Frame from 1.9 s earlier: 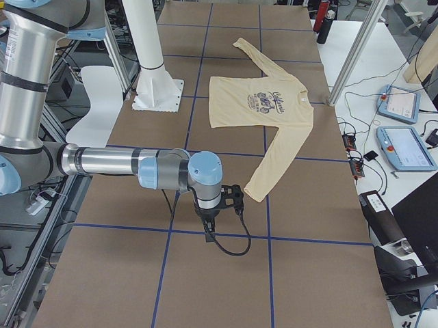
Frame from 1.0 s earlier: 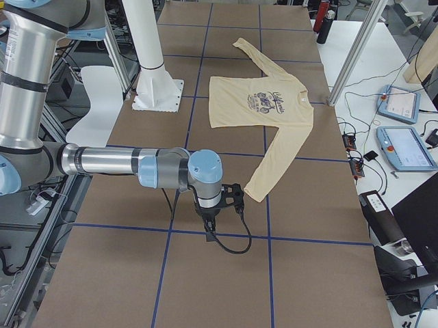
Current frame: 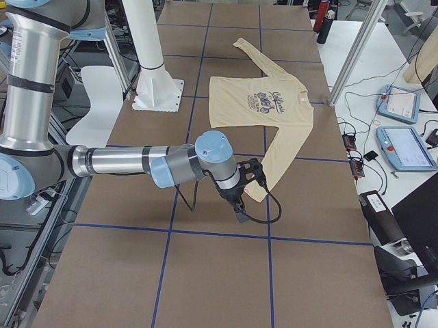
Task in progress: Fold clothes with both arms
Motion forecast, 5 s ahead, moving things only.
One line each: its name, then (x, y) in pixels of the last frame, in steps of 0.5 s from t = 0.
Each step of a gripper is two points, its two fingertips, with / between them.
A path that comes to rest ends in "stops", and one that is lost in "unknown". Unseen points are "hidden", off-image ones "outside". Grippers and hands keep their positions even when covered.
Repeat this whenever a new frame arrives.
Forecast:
robot's right gripper: (235, 197)/(244, 219) (243, 187)/(252, 209) (259, 180)/(265, 200) (264, 182)/(269, 200) (264, 186)/(268, 201) (261, 188)/(264, 201) (260, 190)/(263, 202) (259, 193)/(261, 203) (260, 196)/(261, 200) (265, 187)/(265, 187) (280, 161)/(280, 161)

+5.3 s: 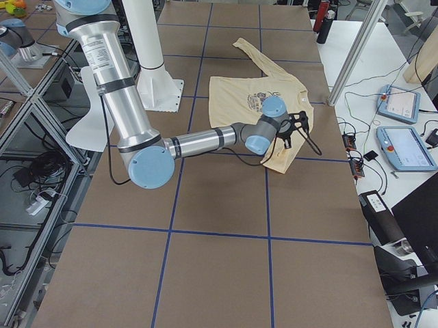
pale yellow long-sleeve shirt: (265, 107) (264, 102) (263, 99) stops
robot's left gripper: outside outside outside outside outside outside outside outside (250, 6)/(246, 12) (249, 19)/(245, 25) (249, 31)/(246, 36)
robot's right gripper: (290, 136)/(290, 136) (290, 98)/(290, 99) (290, 71)/(290, 71) (286, 54)/(286, 55) (280, 53)/(280, 54) (282, 50)/(283, 59) (284, 51)/(285, 61) (280, 69)/(283, 80) (269, 95)/(274, 109) (257, 123)/(265, 139) (254, 133)/(263, 150)

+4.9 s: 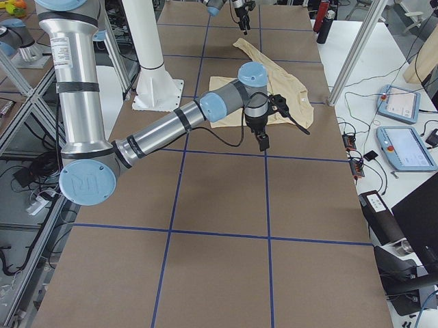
robot's left gripper: (249, 30)/(246, 35) (247, 35)/(245, 39) (245, 38)/(243, 41) (244, 40)/(243, 42) (243, 40)/(243, 41) (245, 41)/(245, 41) (264, 44)/(264, 45) (278, 46)/(278, 47) (290, 61)/(290, 61) (290, 83)/(290, 83) (293, 94)/(293, 94)

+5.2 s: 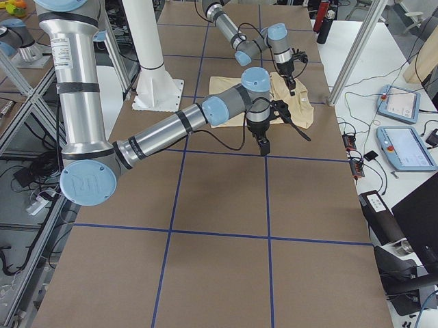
robot's left gripper: (293, 96)/(293, 97) (289, 96)/(293, 100) (279, 91)/(283, 96) (258, 74)/(258, 79) (230, 67)/(227, 71) (218, 68)/(216, 74) (213, 74)/(212, 80) stops
robot's right gripper: (255, 137)/(263, 154) (255, 137)/(263, 154) (256, 132)/(262, 150) (249, 117)/(251, 134) (229, 107)/(228, 122) (218, 106)/(217, 120) stops

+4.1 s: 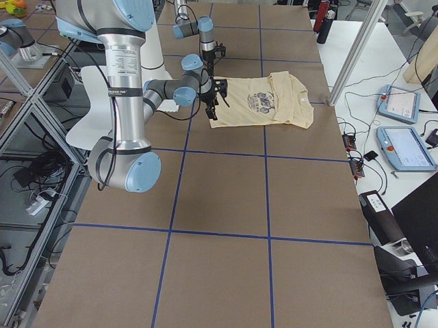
robot's right gripper: (217, 106)/(216, 120) (217, 106)/(216, 119) (217, 106)/(216, 119) (217, 106)/(216, 119) (217, 106)/(216, 119) (217, 105)/(216, 119) (217, 108)/(216, 121) (217, 113)/(217, 125) (217, 117)/(217, 124) stops

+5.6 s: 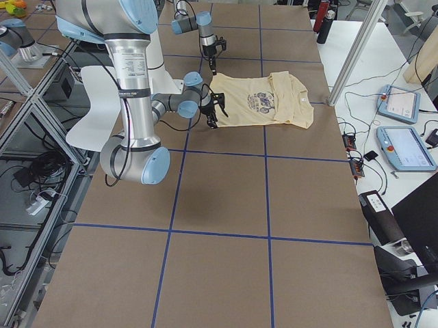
pale yellow long-sleeve shirt: (261, 100) (261, 100) (253, 100) (240, 98) (233, 98) (231, 99) (230, 100) (231, 100) (234, 101) stops
robot's left gripper: (215, 75)/(215, 75) (215, 75)/(215, 75) (215, 74)/(215, 74) (210, 67)/(210, 67) (178, 53)/(178, 53) (181, 53)/(181, 53) (202, 59)/(202, 59) (219, 55)/(219, 55) (235, 59)/(235, 59) (247, 67)/(247, 67) (250, 72)/(250, 72)
robot's right gripper: (216, 122)/(216, 128) (215, 124)/(215, 127) (214, 122)/(214, 123) (203, 113)/(203, 114) (173, 98)/(173, 99) (181, 97)/(181, 98) (209, 102)/(209, 103) (232, 101)/(232, 101) (247, 100)/(247, 101) (255, 108)/(255, 108) (257, 115)/(257, 115)

